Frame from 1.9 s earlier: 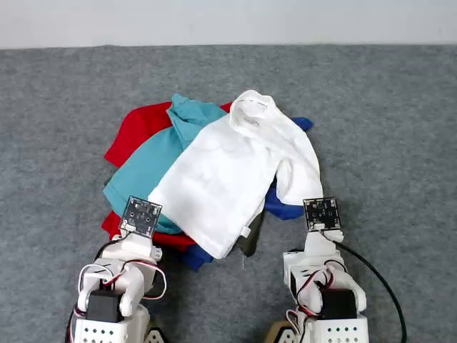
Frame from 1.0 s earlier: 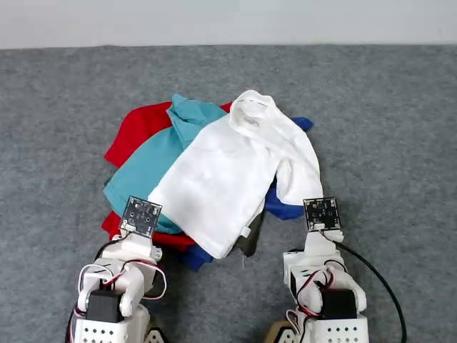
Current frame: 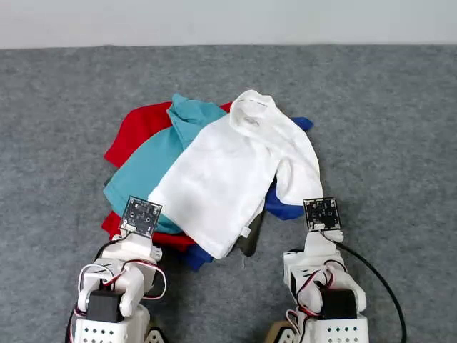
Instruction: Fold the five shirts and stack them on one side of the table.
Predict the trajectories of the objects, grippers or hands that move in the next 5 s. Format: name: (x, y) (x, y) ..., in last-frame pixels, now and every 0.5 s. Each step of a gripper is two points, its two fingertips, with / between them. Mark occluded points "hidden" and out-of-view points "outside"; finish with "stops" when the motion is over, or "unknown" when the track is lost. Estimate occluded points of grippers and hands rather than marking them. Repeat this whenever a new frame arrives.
red shirt: (161, 171) (161, 171) (161, 171) (161, 171) (161, 171) (161, 172) (161, 182) stops
left gripper: (144, 230)/(138, 229) (144, 230)/(138, 229) (144, 230)/(138, 229) (144, 230)/(138, 229) (144, 230)/(138, 229) (143, 219)/(136, 217) (128, 198)/(121, 194) (130, 199)/(116, 191) (166, 194)/(141, 179) (191, 191)/(159, 174) (189, 183)/(176, 177)

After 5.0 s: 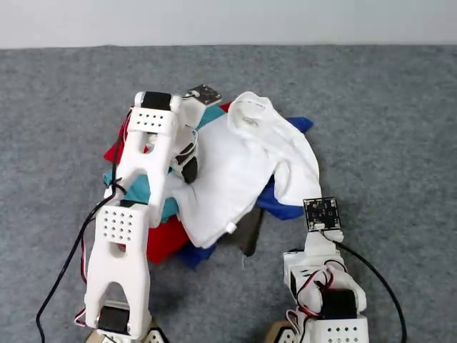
white shirt: (234, 166) (223, 141) (46, 121) (38, 159) (30, 196) stops
teal shirt: (171, 163) (147, 134) hidden hidden (9, 254) (9, 254) hidden hidden hidden hidden (9, 254)
red shirt: (161, 179) (118, 161) hidden hidden (19, 275) stops
royal blue shirt: (241, 188) (221, 170) (68, 163) hidden hidden hidden hidden hidden hidden hidden hidden
left gripper: (189, 183)/(176, 177) (161, 130)/(154, 126) outside outside outside outside (34, 210)/(11, 213) (58, 210)/(34, 214) (57, 220)/(32, 224) (41, 232)/(19, 239) (25, 242)/(6, 250)
right gripper: (311, 247)/(318, 247) (311, 247)/(318, 247) (311, 247)/(318, 247) (311, 247)/(318, 247) (311, 247)/(318, 247) (311, 247)/(318, 247) (311, 247)/(318, 247) (313, 241)/(321, 241) (309, 217)/(317, 216) (288, 210)/(298, 205) (243, 237)/(259, 223)

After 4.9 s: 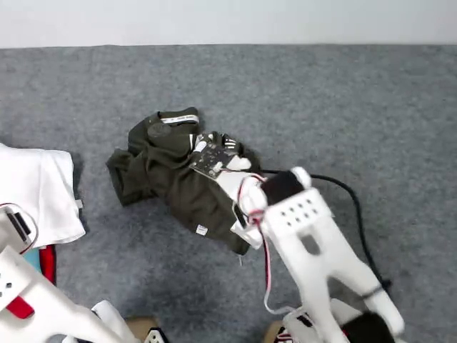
dark olive printed shirt: (193, 175) (193, 175) (193, 175) (193, 177) (199, 174) (206, 171) (211, 173) (212, 175) (213, 175) (209, 177) (207, 180)
left gripper: (25, 242)/(6, 250) (25, 242)/(6, 250) (25, 242)/(6, 250) (25, 242)/(6, 250) (36, 238)/(14, 242) (46, 234)/(23, 235) (125, 228)/(102, 217) (151, 223)/(129, 210) (146, 220)/(135, 213) (127, 223)/(120, 219) (117, 228)/(106, 223)
right gripper: (247, 234)/(263, 222) (227, 249)/(246, 231) (227, 252)/(246, 233) (233, 249)/(239, 243) (270, 217)/(276, 212) (307, 185)/(313, 181) (318, 197)/(323, 193) (320, 211)/(325, 207) (320, 214)/(326, 209) (327, 210)/(333, 205) (330, 206)/(336, 202)

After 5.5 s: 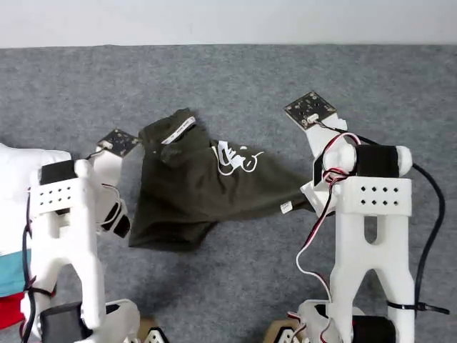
left gripper: (126, 236)/(104, 224) (161, 234)/(142, 220) (185, 234)/(167, 219) (191, 237)/(173, 222) (193, 237)/(176, 222) (193, 237)/(178, 223) (193, 238)/(181, 227) (196, 239)/(184, 228) (202, 240)/(187, 227) (185, 244)/(167, 229) (159, 250)/(140, 235)

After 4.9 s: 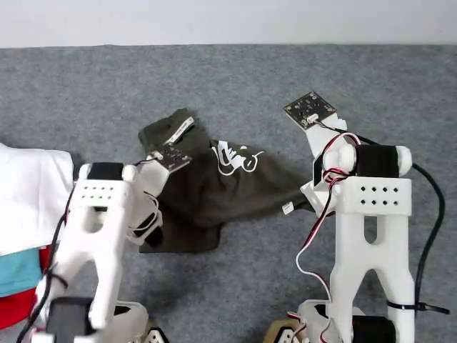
dark olive printed shirt: (211, 186) (210, 186) (210, 185) (208, 181) (207, 175) (202, 186) (196, 197) (194, 228) (206, 200) (211, 178) (216, 155)
left gripper: (159, 247)/(139, 232) (156, 249)/(139, 237) (149, 240)/(139, 234) (121, 190)/(114, 186) (79, 111)/(71, 109) outside outside outside (73, 100)/(66, 96) (91, 61)/(83, 57) (109, 22)/(101, 18)
right gripper: (326, 205)/(331, 201) (326, 205)/(331, 201) (326, 205)/(331, 201) (333, 180)/(340, 176) (346, 139)/(353, 134) (375, 121)/(386, 116) (403, 104)/(418, 99) (384, 142)/(397, 138) (331, 135)/(339, 130) (335, 109)/(342, 104) (338, 82)/(346, 78)

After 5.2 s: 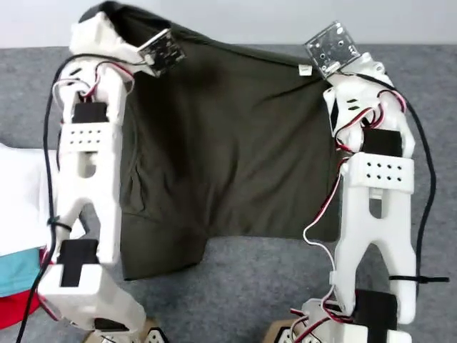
dark olive printed shirt: (218, 146) (218, 156) (217, 182) (216, 195) (216, 199) (216, 201) (216, 202) (216, 203) (215, 201) (213, 199) (213, 197)
left gripper: (116, 6)/(108, 3) (119, 34)/(111, 30) (112, 111)/(106, 107) (108, 182)/(102, 179) (108, 235)/(101, 231) (116, 258)/(106, 252) (116, 235)/(100, 226) (116, 213)/(95, 200) (126, 192)/(110, 182) (137, 171)/(124, 164) (143, 159)/(133, 153)
right gripper: (340, 71)/(347, 67) (338, 91)/(345, 86) (336, 128)/(342, 124) (330, 182)/(336, 178) (319, 216)/(325, 212) (319, 221)/(327, 215) (318, 201)/(331, 192) (317, 182)/(334, 170) (310, 174)/(326, 165) (304, 166)/(318, 159) (300, 161)/(313, 156)

